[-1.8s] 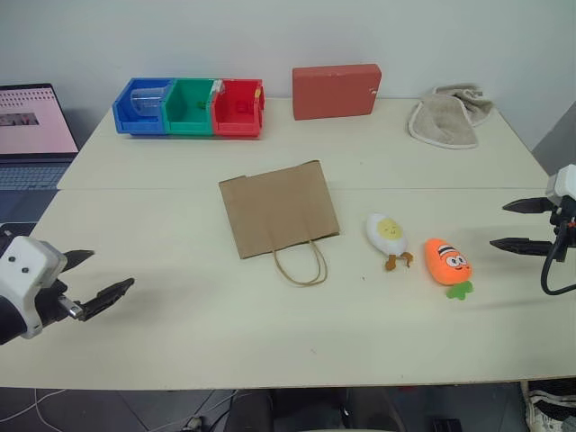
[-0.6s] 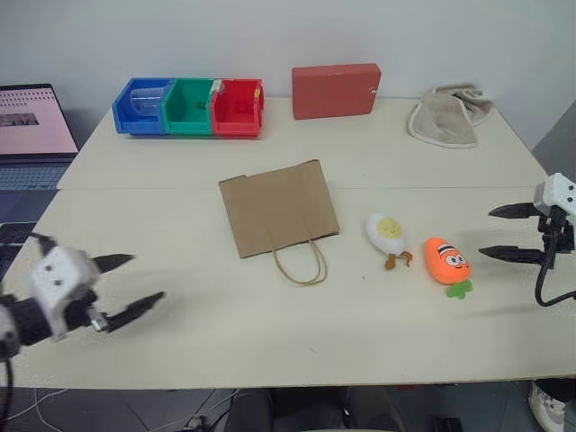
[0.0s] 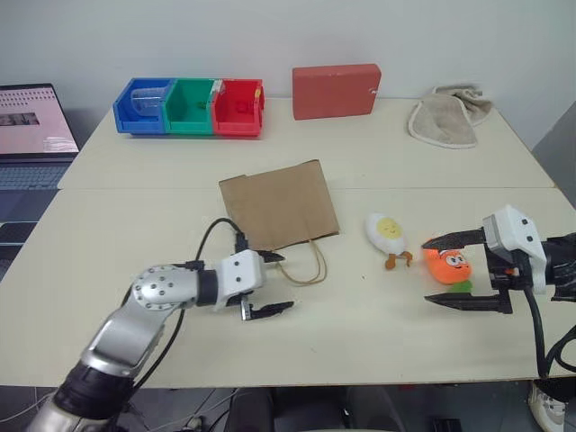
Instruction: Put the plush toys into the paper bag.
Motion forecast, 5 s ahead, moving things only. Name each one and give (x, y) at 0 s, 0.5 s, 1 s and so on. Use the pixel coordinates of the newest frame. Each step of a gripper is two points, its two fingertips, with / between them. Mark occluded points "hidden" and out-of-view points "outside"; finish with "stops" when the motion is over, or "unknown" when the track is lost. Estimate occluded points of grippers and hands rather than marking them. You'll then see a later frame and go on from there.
brown paper bag: (280, 212) (280, 212) (282, 211) (286, 212) (289, 212) (285, 207) (281, 201) (281, 203) (283, 209) stops
left gripper: (285, 258)/(293, 303) (299, 269)/(303, 287) (308, 259)/(310, 264) (311, 235)/(312, 238) (310, 215)/(311, 218) (293, 158)/(294, 161) (283, 111)/(284, 114) (286, 128)/(287, 132) (289, 175)/(290, 178) stops
right gripper: (421, 246)/(425, 298) (416, 259)/(419, 312) (394, 261)/(392, 310) (333, 256)/(330, 277) (294, 244)/(292, 248) (294, 239)/(291, 242) (296, 241)/(294, 243) (297, 231)/(295, 235) (300, 214)/(297, 220) (360, 217)/(348, 250) (386, 228)/(377, 250)

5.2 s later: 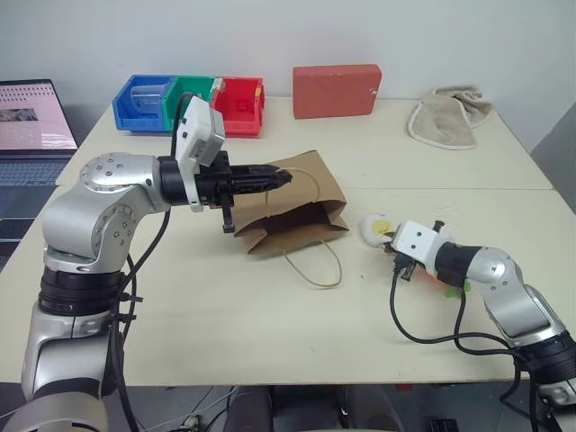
fried egg plush toy: (383, 236) (365, 257) (318, 236) (284, 217) (284, 221) (285, 224) (285, 226) (285, 224) (282, 220) stops
orange carrot plush toy: (448, 266) (448, 266) (448, 266) (448, 266) hidden (448, 266) (446, 263) (401, 255) (331, 239) (312, 212) (307, 205)
left gripper: (291, 175)/(292, 179) (294, 174)/(295, 177) (303, 171)/(304, 175) (311, 168)/(311, 172) (309, 166)/(310, 170) (309, 169)/(310, 172) (308, 172)/(309, 175) (307, 168)/(308, 171) (305, 160)/(306, 164) stops
right gripper: (384, 233)/(380, 244) (375, 252)/(378, 262) (324, 233)/(324, 243) (281, 215)/(277, 223) (288, 211)/(289, 239) (368, 227)/(360, 271) (439, 250)/(436, 279) (401, 247)/(403, 259) (335, 232)/(337, 245) (311, 207)/(310, 219) (310, 193)/(303, 221)

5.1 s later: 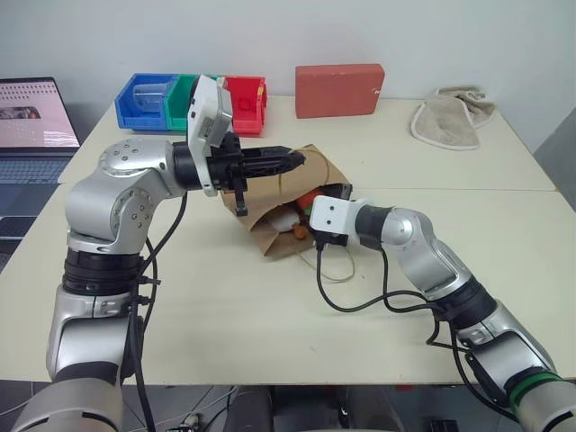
brown paper bag: (288, 202) (288, 202) (288, 203) (286, 203) (292, 202) (298, 201) (315, 198) (330, 195) (333, 193) stops
fried egg plush toy: (284, 220) (284, 220) (284, 220) (282, 220) (285, 219) (288, 216) (301, 210) (318, 205) (322, 203) hidden hidden
orange carrot plush toy: (307, 204) (308, 209) (308, 209) (306, 210) (310, 208) (315, 205) (329, 199) (343, 194) (347, 192) hidden hidden
left gripper: (303, 157)/(304, 160) (302, 157)/(303, 160) (303, 157)/(304, 160) (302, 157)/(303, 160) (303, 155)/(304, 159) (303, 153)/(304, 157) (306, 132)/(311, 142) (308, 116)/(320, 133) (278, 113)/(294, 145) (237, 137)/(256, 173) (268, 171)/(288, 201)
right gripper: (311, 191)/(303, 223) (312, 193)/(305, 240) (367, 222)/(356, 267) (370, 241)/(349, 271) (355, 239)/(341, 256) (355, 240)/(351, 246) (376, 219)/(371, 225) (398, 189)/(388, 199) (429, 157)/(407, 180) (438, 150)/(417, 191) (397, 186)/(386, 235)

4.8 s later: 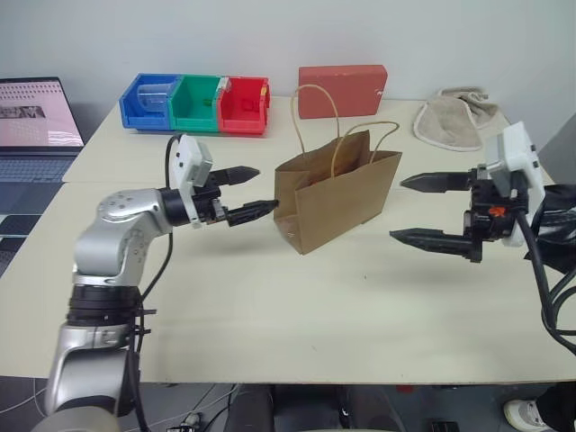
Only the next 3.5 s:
brown paper bag: (335, 191) (337, 191) (338, 191) (343, 193) (349, 203) (355, 210) (361, 218) (364, 222)
left gripper: (260, 171)/(279, 203) (279, 172)/(301, 200) (298, 178)/(324, 203) (311, 187)/(318, 193) (312, 193)/(317, 196) (283, 193)/(292, 209) (253, 193)/(267, 221) (208, 185)/(227, 223)
right gripper: (400, 184)/(390, 233) (392, 190)/(382, 239) (394, 190)/(383, 239) (393, 189)/(382, 239) (419, 193)/(402, 241) (442, 187)/(424, 234) (466, 181)/(445, 227) (491, 182)/(473, 228)

